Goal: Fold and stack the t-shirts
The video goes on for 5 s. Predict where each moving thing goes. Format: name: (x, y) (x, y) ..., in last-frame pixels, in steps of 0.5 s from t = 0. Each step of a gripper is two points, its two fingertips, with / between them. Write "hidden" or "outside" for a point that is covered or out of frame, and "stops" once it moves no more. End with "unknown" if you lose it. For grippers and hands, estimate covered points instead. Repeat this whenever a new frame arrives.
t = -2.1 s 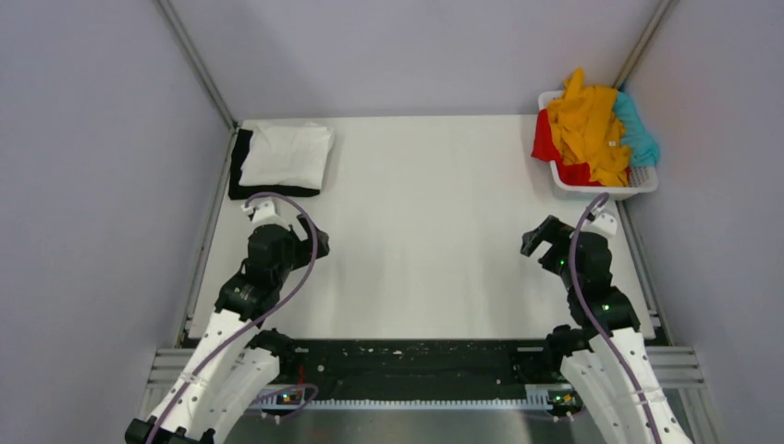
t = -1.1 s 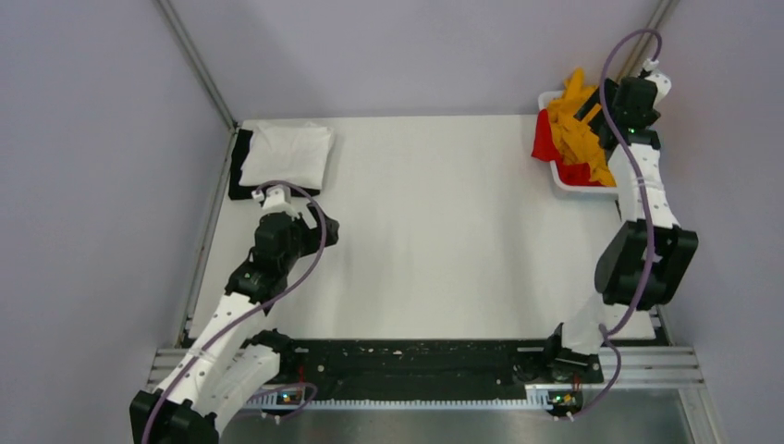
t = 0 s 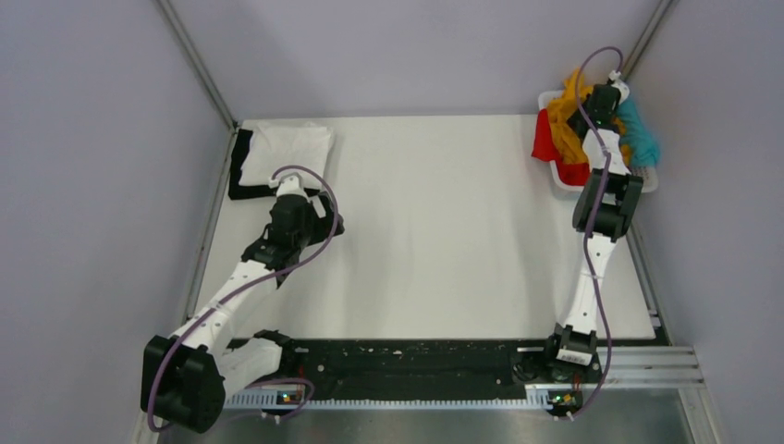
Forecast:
orange t-shirt: (589, 130) (589, 130) (589, 130) (589, 128) (590, 95) (515, 82) (418, 174) (424, 248) (424, 248) (421, 248) (409, 241)
teal t-shirt: (632, 129) (632, 129) (632, 129) (632, 129) (622, 126) (609, 121) stops
robot's left gripper: (309, 228)/(340, 218) (305, 223)/(337, 213) (303, 228)/(335, 218) (302, 231)/(334, 220) (301, 232)/(333, 220) (299, 233)/(330, 222) (289, 245)/(318, 231) (314, 264)/(341, 250) (360, 296)/(383, 289) (390, 291)/(392, 291) (356, 269)/(356, 269)
robot's right gripper: (570, 120)/(571, 120) (614, 29)/(615, 29) (594, 24)/(622, 37) (559, 129)/(581, 138) (583, 96)/(584, 96) outside (441, 110)/(444, 109) (478, 220)/(513, 219) (392, 219)/(423, 206) (365, 207)/(390, 195) (399, 195)/(399, 195)

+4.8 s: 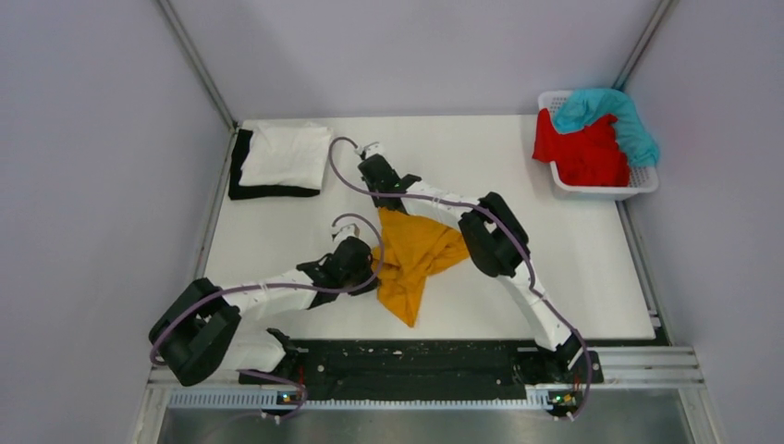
orange t-shirt: (418, 248) (397, 231) (429, 206) (429, 235) (417, 236) (407, 231) (423, 221) (429, 218) stops
robot's left gripper: (377, 282)/(377, 282) (326, 238)/(326, 238) (245, 200)/(245, 200) (232, 201)/(232, 201) (209, 189)/(209, 189) (301, 119)/(301, 119) (320, 163)/(350, 153) (310, 232)/(341, 216) (316, 305)/(341, 292) (348, 283)/(348, 283) (338, 275)/(338, 275)
robot's right gripper: (381, 196)/(382, 196) (456, 146)/(456, 146) (609, 130)/(609, 130) (619, 152)/(619, 152) (639, 174)/(639, 174) (555, 155)/(555, 155) (512, 162)/(547, 168) (509, 213)/(543, 225) (517, 251)/(546, 271) (525, 261)/(553, 286) (523, 293)/(544, 314)

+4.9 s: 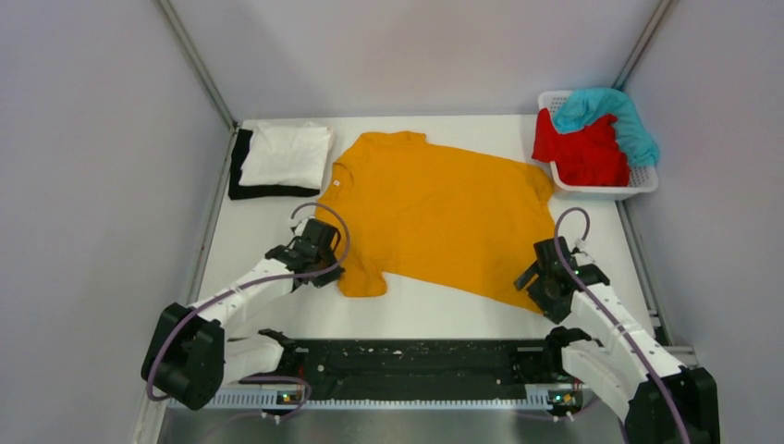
orange t-shirt: (430, 217) (430, 217) (427, 197) (395, 210) (402, 265) (418, 290) stops
robot's left gripper: (339, 276)/(339, 276) (334, 273)/(334, 273) (319, 209)/(319, 209) (203, 136)/(203, 136) (160, 134)/(160, 134) (332, 144)/(332, 144) (334, 176)/(364, 173) (354, 206)/(382, 195) (367, 205)/(393, 192) (379, 180)/(403, 165) (378, 172)/(406, 164)
robot's right gripper: (521, 290)/(545, 312) (533, 297)/(535, 299) (545, 233)/(545, 233) (631, 172)/(631, 173) (667, 182)/(667, 182) (557, 206)/(557, 206) (520, 196)/(551, 214) (478, 239)/(507, 251) (472, 232)/(500, 243) stops

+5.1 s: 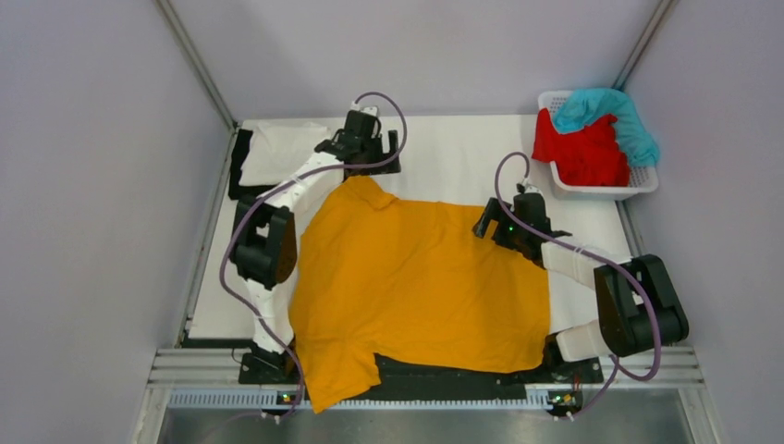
orange t-shirt: (415, 287) (416, 288) (416, 288) (416, 288) (419, 286) (421, 285) (419, 285) (419, 283) (428, 249) (431, 233) (431, 229)
robot's left gripper: (368, 171)/(399, 168) (365, 206)/(383, 209) (373, 203)/(380, 204) (377, 203)/(377, 203) (389, 173)/(389, 173) (404, 175)/(408, 181) (368, 142)/(399, 155) (346, 225)/(378, 221) (345, 197)/(373, 186) (349, 185)/(376, 175) (351, 262)/(384, 257)
robot's right gripper: (475, 229)/(504, 239) (477, 230)/(506, 240) (477, 230)/(507, 240) (478, 230)/(507, 240) (478, 229)/(508, 239) (479, 229)/(508, 239) (486, 236)/(517, 246) (493, 244)/(526, 255) (492, 200)/(523, 210) (488, 189)/(519, 198) (504, 230)/(537, 243)

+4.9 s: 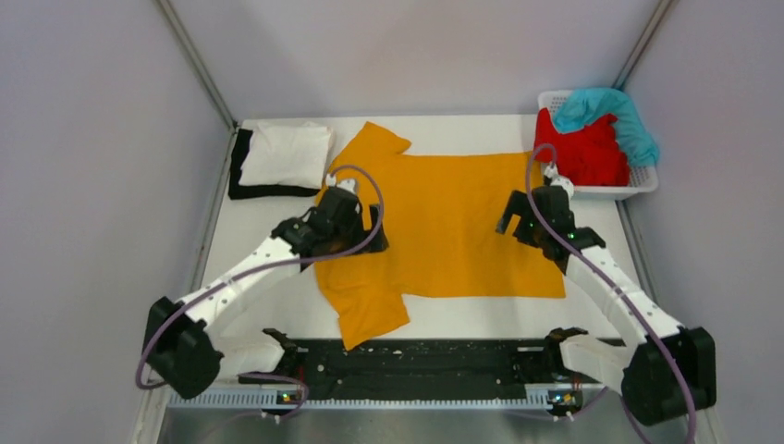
orange t-shirt: (431, 229) (431, 229) (431, 229) (432, 227) (433, 223) (433, 215) (432, 205) (432, 202) (432, 203) (430, 210) (423, 248)
robot's left gripper: (352, 247)/(385, 243) (345, 336)/(369, 338) (356, 343)/(356, 343) (365, 316)/(365, 316) (362, 278)/(362, 278) (361, 244)/(361, 244) (360, 207)/(360, 207) (346, 192)/(361, 192) (349, 199)/(380, 195) (359, 230)/(387, 222) (350, 281)/(380, 271)
robot's right gripper: (500, 223)/(534, 235) (526, 248)/(557, 270) (534, 256)/(561, 283) (540, 277)/(558, 305) (549, 283)/(551, 286) (550, 268)/(551, 268) (545, 234)/(545, 234) (537, 214)/(546, 221) (510, 209)/(539, 229) (481, 229)/(509, 243) (484, 272)/(509, 291)

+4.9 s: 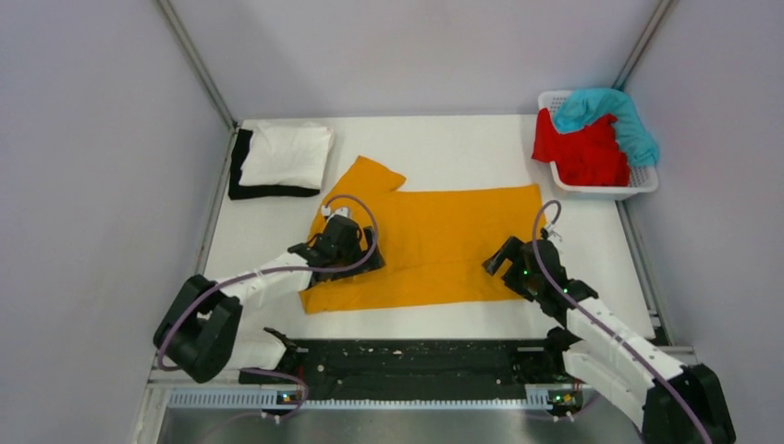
orange t-shirt: (424, 245) (422, 258) (420, 266) stops
robot's left gripper: (353, 272)/(383, 263) (339, 293)/(370, 282) (335, 207)/(368, 195) (344, 160)/(369, 156) (358, 175)/(359, 174) (358, 183)/(358, 183) (359, 185)/(359, 185) (355, 196)/(355, 196) (354, 201)/(354, 201) stops
robot's right gripper: (484, 265)/(510, 282) (485, 288)/(508, 310) (499, 245)/(529, 266) (509, 233)/(541, 253) (516, 229)/(548, 249) (516, 210)/(547, 226) (521, 201)/(544, 212) (534, 214)/(544, 219) (538, 213)/(538, 213) (536, 210)/(541, 213) (529, 207)/(543, 215)

